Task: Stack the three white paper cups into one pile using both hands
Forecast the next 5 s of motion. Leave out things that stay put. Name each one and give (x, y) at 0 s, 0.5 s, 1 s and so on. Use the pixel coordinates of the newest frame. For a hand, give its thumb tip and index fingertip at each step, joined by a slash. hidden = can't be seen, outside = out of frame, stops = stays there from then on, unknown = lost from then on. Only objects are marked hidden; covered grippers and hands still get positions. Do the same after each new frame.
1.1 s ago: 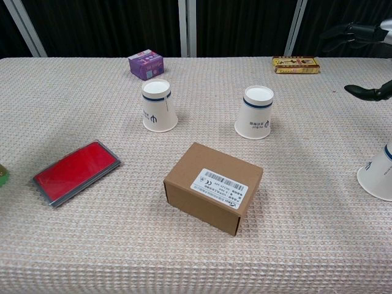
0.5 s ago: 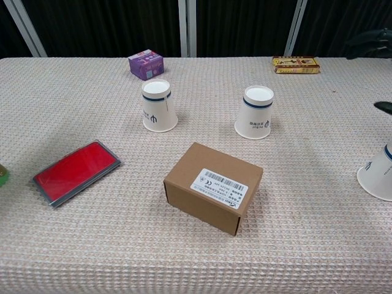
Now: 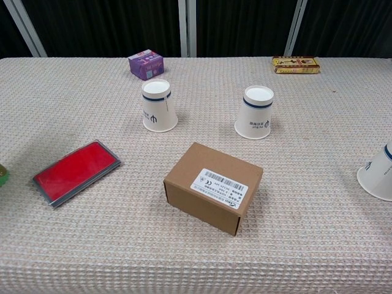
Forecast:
white paper cup: (382, 172) (376, 164) (372, 105) (291, 50) (268, 66) (260, 86) (255, 108) stops
white paper cup: (159, 106) (159, 106) (159, 106) (159, 106) (159, 106) (159, 106) (159, 106) (159, 106) (159, 106) (159, 106) (170, 78)
left robot hand: outside outside outside outside outside outside outside (89, 88)/(117, 37) (125, 97)/(148, 59) (146, 107)/(159, 80) (155, 77)/(166, 50)
right robot hand: outside (391, 153)/(371, 122) (391, 95)/(377, 72) (303, 47)/(287, 18) (277, 62)/(262, 34) (268, 83)/(250, 60) (306, 96)/(278, 41) outside outside outside outside

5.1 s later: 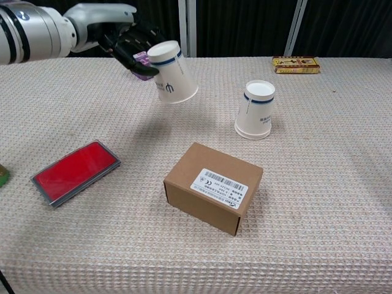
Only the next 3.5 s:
white paper cup: (172, 72) (238, 36) (253, 63) (257, 73) (254, 95) (252, 107) stops
left robot hand: (157, 72)/(168, 44) (219, 32)/(225, 6) (243, 61)/(254, 33) (250, 70)/(260, 43) (248, 92)/(260, 65) (216, 93)/(232, 52) (111, 44)/(103, 6) outside

